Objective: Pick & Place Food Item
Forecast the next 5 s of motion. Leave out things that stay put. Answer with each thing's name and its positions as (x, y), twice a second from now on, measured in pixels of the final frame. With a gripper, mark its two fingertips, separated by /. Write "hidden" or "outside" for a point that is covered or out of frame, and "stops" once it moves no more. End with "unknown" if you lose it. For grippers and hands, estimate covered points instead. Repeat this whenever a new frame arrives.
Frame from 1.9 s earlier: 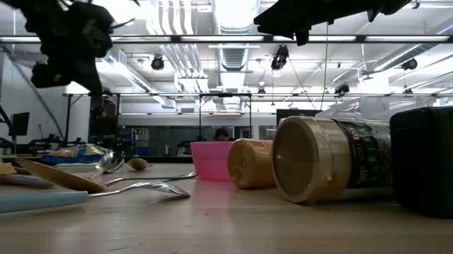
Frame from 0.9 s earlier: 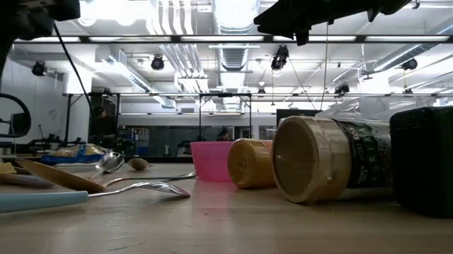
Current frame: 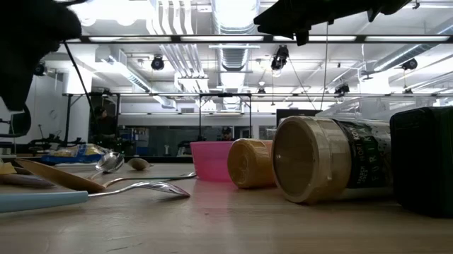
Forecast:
yellow snack packet: (3, 170) (3, 170) hidden hidden hidden hidden hidden (135, 64) (164, 73) (203, 87) (226, 91)
robot's left gripper: outside/(19, 110) outside/(15, 161) outside outside outside (26, 108)/(27, 108) (86, 74)/(87, 74) (137, 30)/(137, 30) (158, 41)/(158, 41) (203, 55)/(203, 55) (225, 58)/(225, 58)

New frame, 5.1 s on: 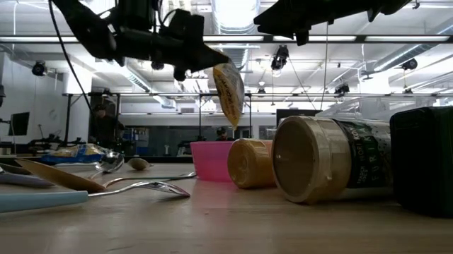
yellow snack packet: (229, 92) (245, 124) (246, 128) (248, 132) (249, 135) hidden hidden hidden hidden hidden hidden
robot's left gripper: (227, 62)/(227, 62) (245, 98)/(246, 98) (245, 103)/(249, 101) (243, 105)/(255, 96) (241, 113)/(255, 96) (228, 138)/(243, 113) (221, 98)/(230, 78) (182, 53)/(181, 34) (154, 49)/(147, 28) (152, 56)/(146, 36) (151, 67)/(144, 48)

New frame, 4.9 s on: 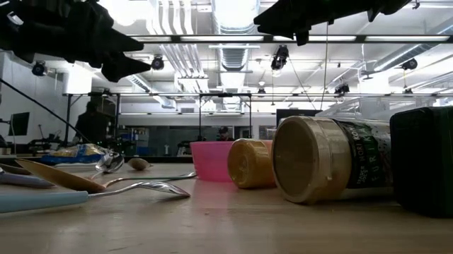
robot's left gripper: (151, 67)/(144, 48) (150, 69)/(143, 50) (145, 85)/(138, 67) (142, 92)/(134, 76) stops
robot's right gripper: (254, 22)/(257, 29) (254, 22)/(257, 29) (254, 18)/(257, 26) (245, 48)/(250, 55) (229, 96)/(236, 98) (211, 120)/(218, 119) (209, 142)/(219, 140) (217, 149)/(226, 146) (221, 157)/(230, 154) (227, 158)/(230, 157) (226, 154)/(226, 154)

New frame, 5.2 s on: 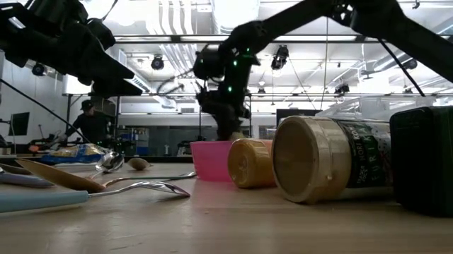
yellow snack packet: (231, 150) (226, 113) (258, 81) (308, 71) (337, 86) (367, 101) hidden hidden hidden hidden hidden
robot's right gripper: (221, 142)/(221, 142) (216, 93)/(216, 93) (254, 62)/(254, 62) (310, 50)/(310, 50) (347, 56)/(347, 56) (364, 87)/(364, 87) (366, 95)/(371, 93) (361, 95)/(375, 92) (338, 85)/(350, 85) (300, 43)/(307, 49) (294, 11)/(296, 18)

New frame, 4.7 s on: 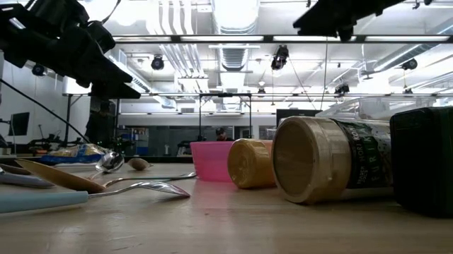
robot's left gripper: (140, 96)/(131, 81) (140, 96)/(131, 81) (140, 96)/(131, 81) (140, 96)/(131, 81) (130, 110)/(127, 89) (128, 112)/(141, 77) (99, 116)/(129, 91) (89, 127)/(126, 113) (81, 146)/(120, 138) (82, 156)/(119, 150) (72, 167)/(110, 166)
robot's right gripper: (293, 25)/(297, 33) (295, 10)/(297, 18) stops

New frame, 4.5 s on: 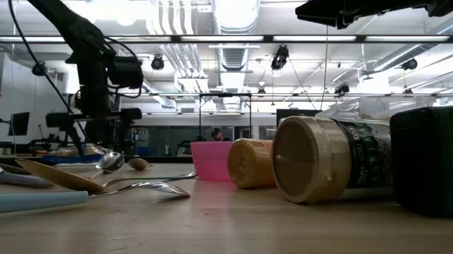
blue snack packet: (77, 155) (80, 155) (83, 155) (86, 155) (101, 148) (131, 136) (165, 123) (198, 104) (232, 105) (251, 127) (256, 140)
robot's left gripper: (82, 156)/(119, 150) (72, 167)/(110, 166) (85, 166)/(101, 166) (96, 166)/(97, 166) (117, 156)/(117, 156) (156, 135)/(157, 135) (181, 114)/(182, 114) (208, 80)/(208, 80) (239, 83)/(239, 83) (268, 114)/(268, 113) (265, 123)/(265, 123)

